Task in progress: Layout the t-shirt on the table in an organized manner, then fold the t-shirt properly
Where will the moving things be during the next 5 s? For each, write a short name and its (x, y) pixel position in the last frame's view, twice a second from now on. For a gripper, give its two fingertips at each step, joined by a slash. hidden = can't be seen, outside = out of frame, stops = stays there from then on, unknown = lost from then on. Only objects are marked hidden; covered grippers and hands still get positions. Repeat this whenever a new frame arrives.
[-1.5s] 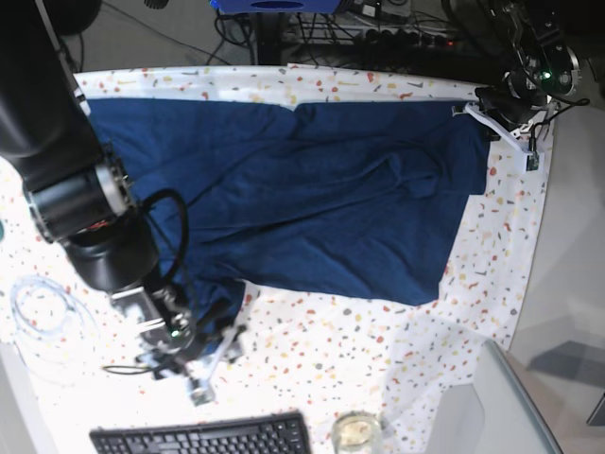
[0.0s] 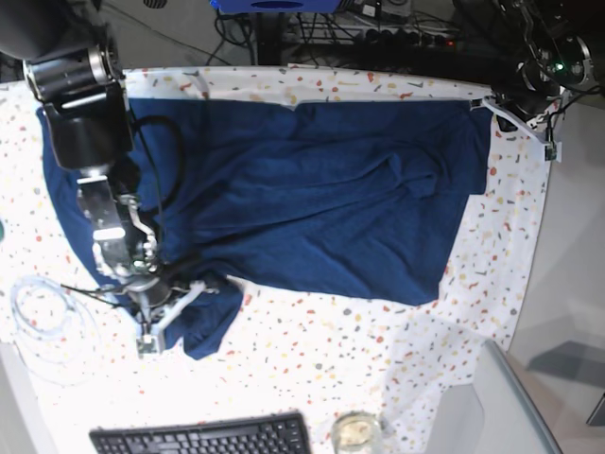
navy blue t-shirt: (257, 204) (257, 204) (257, 204) (257, 204) (257, 204) (258, 204) (260, 200) (264, 194) (269, 189) stops
robot's left gripper: (499, 128)/(499, 128) (499, 135)/(499, 135) (499, 135)/(499, 135) (500, 133)/(500, 133) (501, 132)/(501, 132) (509, 140)/(508, 140) (510, 141)/(510, 141) (518, 154)/(518, 154) (602, 134)/(602, 134) (594, 129)/(594, 129) (512, 166)/(512, 166)
robot's right gripper: (170, 325)/(170, 325) (156, 300)/(143, 298) (231, 358)/(188, 361) (238, 318)/(196, 322) (216, 313)/(205, 315) (210, 357)/(208, 358) (157, 355)/(156, 355) (245, 273)/(244, 273) (376, 218)/(375, 219) (382, 169)/(364, 181) (143, 277)/(115, 279)

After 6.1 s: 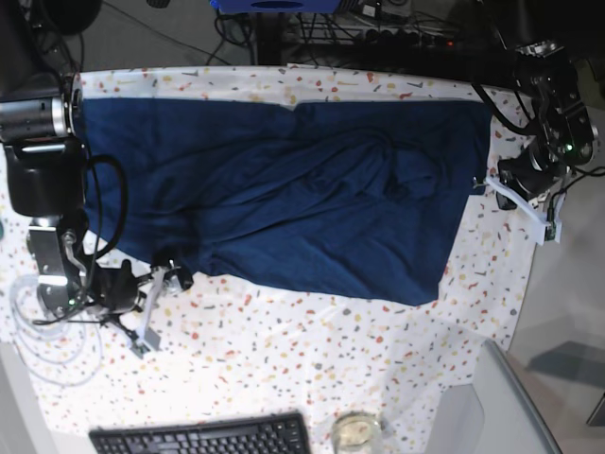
navy blue t-shirt: (270, 188) (270, 188) (270, 188) (270, 188) (270, 188) (270, 187) (269, 184) (267, 175) (264, 165) (264, 159) (264, 157)
robot's left gripper: (497, 209)/(496, 209) (490, 246)/(490, 246) (482, 286)/(435, 292) (432, 295)/(391, 305) (431, 290)/(399, 298) (422, 301)/(421, 302) (422, 280)/(421, 280) (441, 252)/(440, 252) (460, 215)/(459, 215) (459, 199)/(458, 199) (457, 177)/(456, 177)
robot's right gripper: (188, 288)/(149, 303) (187, 268)/(165, 274) (175, 267)/(173, 267) (178, 264)/(176, 264) (175, 262)/(173, 263) (164, 265)/(162, 266) (170, 261)/(168, 262) (163, 239)/(161, 240) (166, 192)/(164, 193) (160, 185)/(158, 186) (162, 173)/(160, 175)

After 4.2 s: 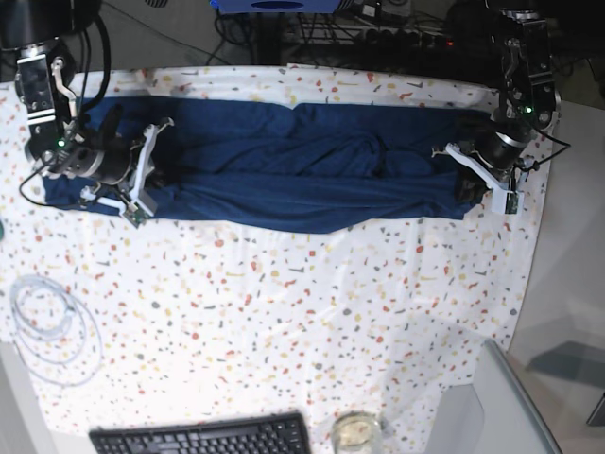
robot's left gripper: (458, 200)/(457, 200) (459, 194)/(458, 194) (457, 170)/(456, 169) (455, 152)/(454, 152) (457, 164)/(455, 164) (510, 169)/(488, 167) (547, 160)/(547, 160) (549, 142)/(549, 142) (549, 142)/(549, 142) (489, 180)/(489, 180) (404, 168)/(404, 168)
robot's right gripper: (167, 187)/(165, 189) (162, 178)/(160, 180) (162, 172)/(160, 173) (162, 160)/(160, 162) (165, 153)/(153, 160) (148, 160)/(128, 173) (198, 186)/(178, 201) (254, 212)/(253, 213) (281, 175)/(280, 176) (197, 192)/(195, 193) (127, 183)/(126, 183)

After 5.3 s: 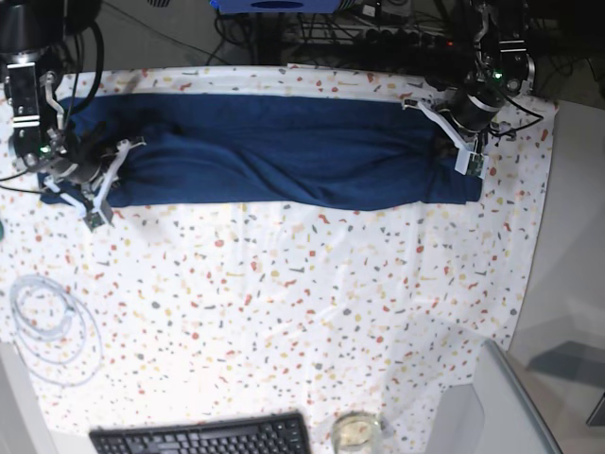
robot's left gripper: (430, 155)/(430, 155) (513, 161)/(513, 161) (581, 123)/(581, 123) (578, 122)/(577, 122) (578, 122)/(578, 122) (578, 122)/(577, 122) (536, 144)/(536, 144) (412, 210)/(412, 210) (410, 183)/(409, 183) (409, 165)/(409, 165) (410, 163)/(410, 163)
robot's right gripper: (120, 186)/(119, 186) (149, 209)/(147, 210) (286, 175)/(257, 200) (274, 179)/(257, 192) (275, 163)/(275, 163) (278, 140)/(277, 141) (271, 129)/(268, 131) (65, 210)/(64, 210) (70, 207)/(68, 207) (43, 209)/(42, 209) (37, 212)/(35, 212)

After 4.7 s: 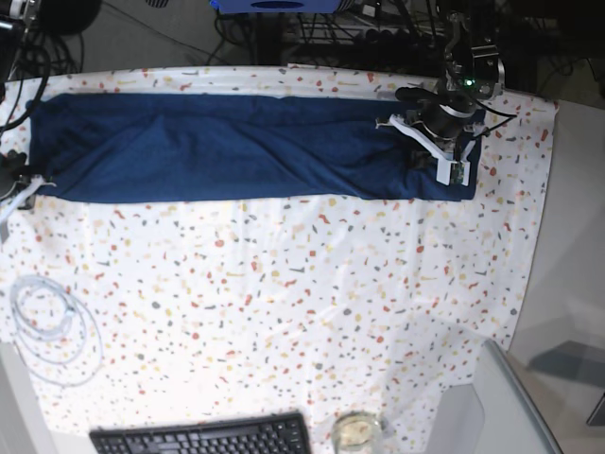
navy blue t-shirt: (253, 148) (253, 148) (253, 148) (253, 148) (253, 148) (253, 148) (253, 147) (252, 145) (268, 143) (272, 144) (241, 145)
robot's left gripper: (409, 166)/(409, 166) (412, 161)/(412, 161) (413, 154)/(413, 154) (415, 154)/(415, 154) (469, 171)/(468, 171) (508, 150)/(467, 157) (473, 163)/(431, 167) (421, 150)/(416, 150) (485, 152)/(480, 152) (410, 152)/(404, 151) (306, 164)/(300, 162)
robot's right gripper: (30, 210)/(28, 210) (43, 193)/(41, 193) (27, 185)/(25, 184) (17, 186)/(15, 185) (23, 219)/(21, 219) (47, 205)/(45, 205) (67, 195)/(64, 195) (66, 195)/(63, 195) (74, 187)/(72, 187) stops

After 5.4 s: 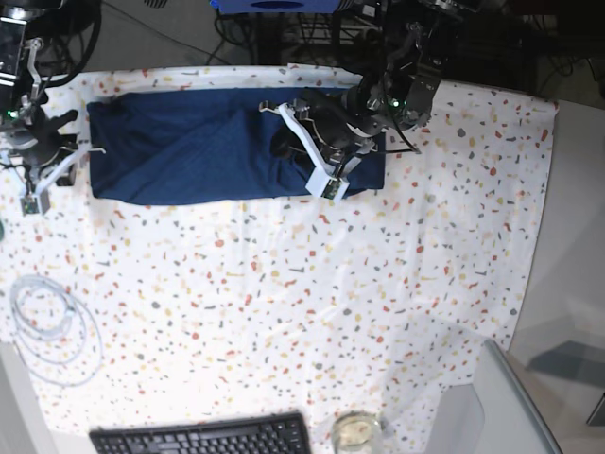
robot's left gripper: (277, 150)/(270, 148) (270, 151)/(264, 149) (257, 157)/(251, 155) (258, 160)/(252, 158) (232, 160)/(211, 146) (215, 179)/(204, 169) (427, 167)/(427, 167) (415, 137)/(415, 137) (414, 145)/(414, 145) (417, 157)/(417, 157) (399, 166)/(379, 161)
robot's right gripper: (69, 188)/(66, 188) (69, 188)/(67, 188) (69, 188)/(67, 188) (69, 189)/(67, 189) (70, 188)/(68, 188) (69, 189)/(67, 189) (177, 187)/(175, 188) (222, 163)/(220, 164) (211, 187)/(208, 188) (94, 191)/(57, 187) (135, 164)/(100, 161)

